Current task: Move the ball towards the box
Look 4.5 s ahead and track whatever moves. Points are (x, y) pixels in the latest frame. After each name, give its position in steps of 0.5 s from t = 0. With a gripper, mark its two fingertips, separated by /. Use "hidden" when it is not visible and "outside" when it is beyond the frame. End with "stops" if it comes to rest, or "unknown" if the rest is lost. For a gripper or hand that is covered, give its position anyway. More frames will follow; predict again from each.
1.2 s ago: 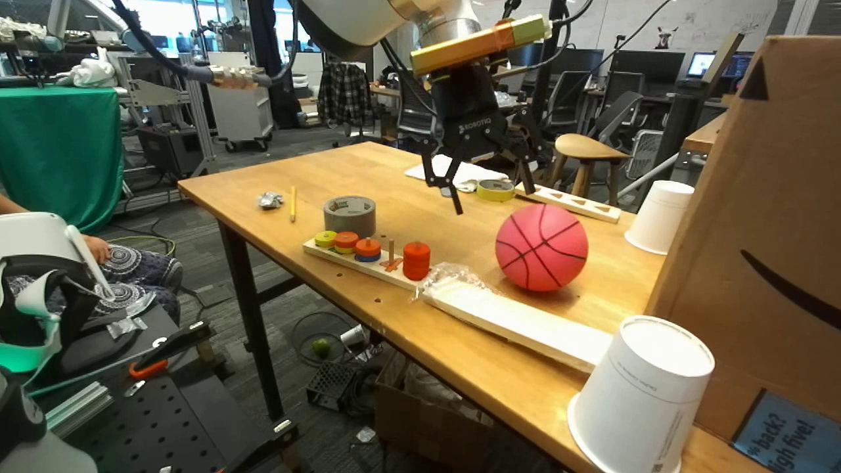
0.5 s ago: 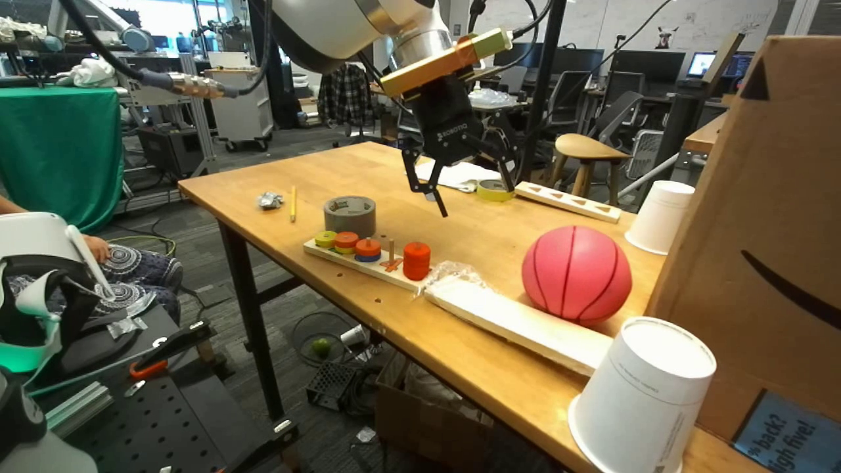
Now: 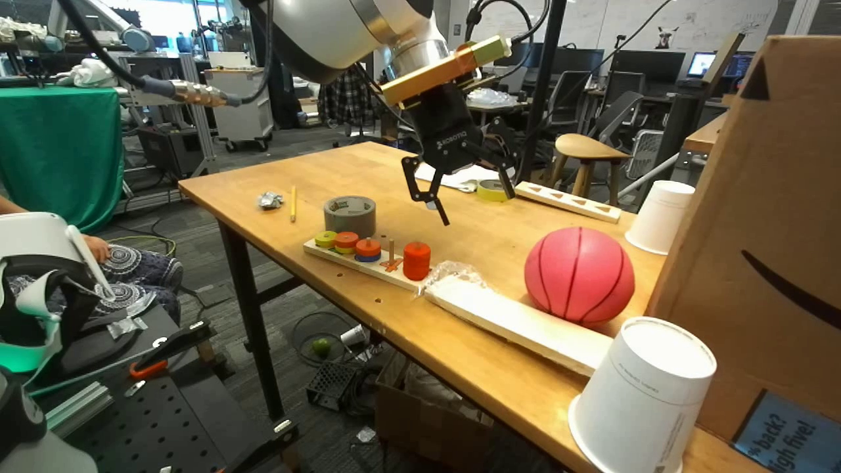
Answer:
pink basketball: (580, 277) (566, 272) (564, 271) (564, 271) (564, 271) (564, 271) (564, 271) (579, 277) (598, 282) (601, 281)
gripper: (510, 199)/(451, 224) (502, 213)/(442, 235) (486, 237)/(424, 246) (489, 243)/(426, 246) (499, 225)/(436, 226) (490, 230)/(428, 226) (496, 243)/(433, 236) (520, 257)/(456, 249) (593, 243)/(518, 247) (597, 244)/(521, 246)

